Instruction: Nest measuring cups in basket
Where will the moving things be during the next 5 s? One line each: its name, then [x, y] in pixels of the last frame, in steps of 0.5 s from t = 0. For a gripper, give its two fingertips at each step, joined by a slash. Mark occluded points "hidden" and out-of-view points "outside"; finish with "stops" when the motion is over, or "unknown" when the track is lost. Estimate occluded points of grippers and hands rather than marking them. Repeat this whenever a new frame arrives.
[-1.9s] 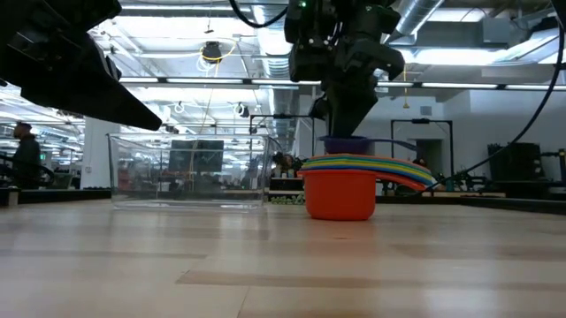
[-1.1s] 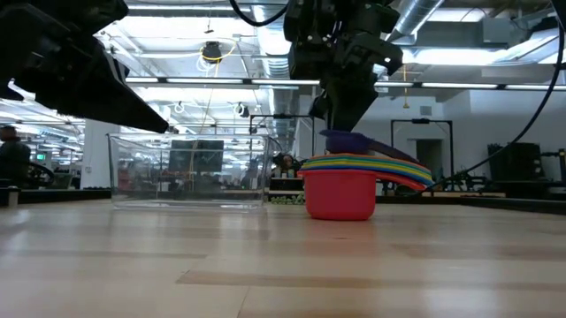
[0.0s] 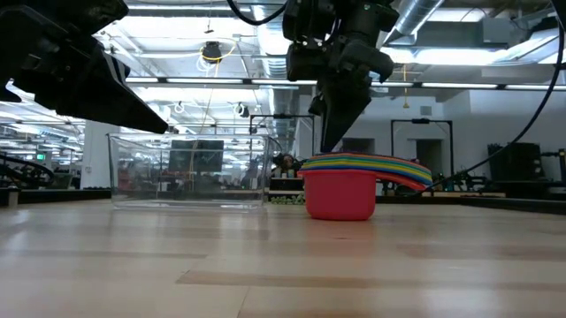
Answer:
small purple measuring cup: [350, 161] [350, 161] [350, 161] [350, 161] [350, 161] [350, 161] [332, 159] [310, 152] stops
red measuring cup with nested colourful cups: [349, 185] [349, 185] [349, 185] [349, 185] [349, 185] [349, 185] [332, 183] [312, 182] stops
robot's left gripper: [165, 129]/[165, 129] [165, 129]/[165, 129] [165, 129]/[165, 129] [161, 133]/[161, 133] [169, 129]/[169, 129] [173, 131]/[173, 131] [172, 131]/[172, 131] [171, 132]/[171, 132] [166, 139]/[166, 139] [166, 136]/[166, 136] [137, 56]/[137, 56]
robot's right gripper: [326, 148]/[323, 151] [357, 160]/[353, 160] [430, 152]/[428, 149] [462, 124]/[460, 120] [409, 169]/[409, 167] [372, 187]/[372, 186] [339, 203]/[339, 203] [296, 163]/[296, 165] [334, 108]/[328, 108] [364, 78]/[352, 79] [328, 76]/[304, 76]

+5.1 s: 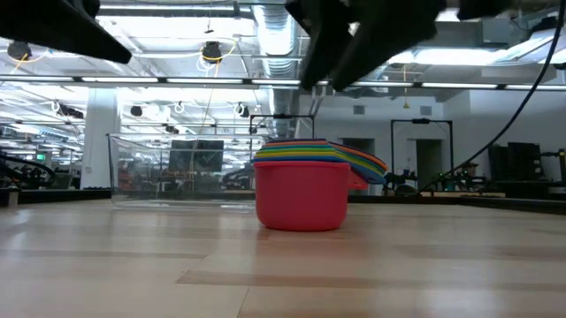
small purple measuring cup: [306, 151] [306, 151] [306, 151] [306, 151] [305, 151] [304, 151] [300, 153] [295, 154] [295, 154] [295, 155] [288, 134]
red measuring cup with nested colourful cups: [309, 182] [309, 182] [309, 182] [309, 182] [308, 182] [306, 182] [302, 182] [299, 183] [299, 182] [299, 182] [292, 161]
robot's left gripper: [132, 56]/[132, 56] [129, 67]/[129, 67] stops
robot's right gripper: [336, 88]/[305, 87] [337, 142]/[295, 122] [338, 150]/[299, 129] [343, 159]/[305, 140] [330, 166]/[299, 147] [326, 182]/[298, 164] [315, 195]/[290, 173] [307, 195]/[292, 176] [304, 191]/[294, 180] [302, 189]/[294, 178] [296, 169]/[289, 160]

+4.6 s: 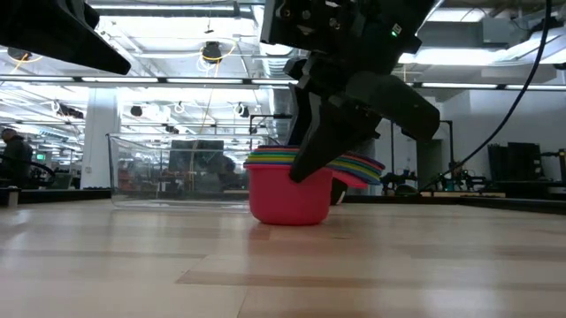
small purple measuring cup: [295, 155] [287, 129] [279, 108] hidden hidden hidden hidden hidden hidden hidden hidden
red measuring cup with nested colourful cups: [299, 182] [291, 155] [278, 129] [251, 104] [224, 79] [198, 66] [188, 98] [192, 115] [197, 122] [202, 135] [204, 152]
robot's left gripper: [128, 68]/[128, 68] [127, 68]/[127, 68] [127, 68]/[127, 68] [127, 69]/[127, 69] [83, 72]/[83, 72] [56, 69]/[56, 69] [57, 68]/[57, 68] [57, 69]/[57, 69] [55, 70]/[55, 70] stops
robot's right gripper: [301, 189]/[293, 178] [296, 166]/[288, 157] [268, 115]/[262, 109] [231, 63]/[229, 60] [204, 40]/[205, 39] [190, 41]/[193, 40] [176, 84]/[179, 81] [178, 99]/[183, 97] [179, 101]/[185, 100] [180, 111]/[188, 110] [183, 133]/[190, 131]

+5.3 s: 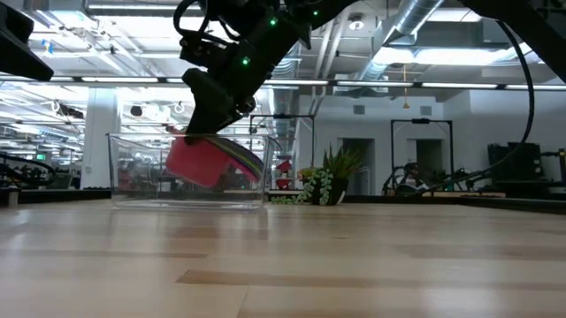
red measuring cup with nested colourful cups: [207, 160] [213, 168] [210, 178] [207, 178] [202, 179] [197, 179] [192, 179] stops
robot's left gripper: [48, 72]/[48, 72] [45, 70]/[45, 70] [45, 70]/[45, 70] [45, 70]/[45, 70] [45, 71]/[45, 71] [49, 67]/[49, 67] [75, 2]/[75, 2] outside [127, 42]/[127, 42] [162, 74]/[162, 74] [165, 96]/[165, 96]
robot's right gripper: [186, 138]/[194, 137] [194, 146]/[202, 145] [193, 147]/[203, 146] [191, 147]/[200, 146] [184, 143]/[194, 142] [186, 111]/[195, 111] [243, 42]/[244, 43] outside outside [419, 25]/[403, 44] [424, 87]/[411, 100]

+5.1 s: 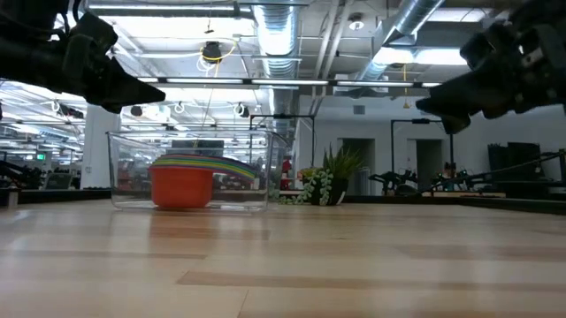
robot's left gripper: [164, 98]/[164, 98] [148, 90]/[148, 90] [142, 97]/[142, 97] [139, 78]/[139, 78] [141, 79]/[141, 79] [135, 101]/[135, 101] [141, 77]/[141, 77] [145, 68]/[145, 68] stops
robot's right gripper: [428, 88]/[415, 101] [440, 89]/[425, 104] [459, 78]/[442, 93] [466, 67]/[449, 82] stops

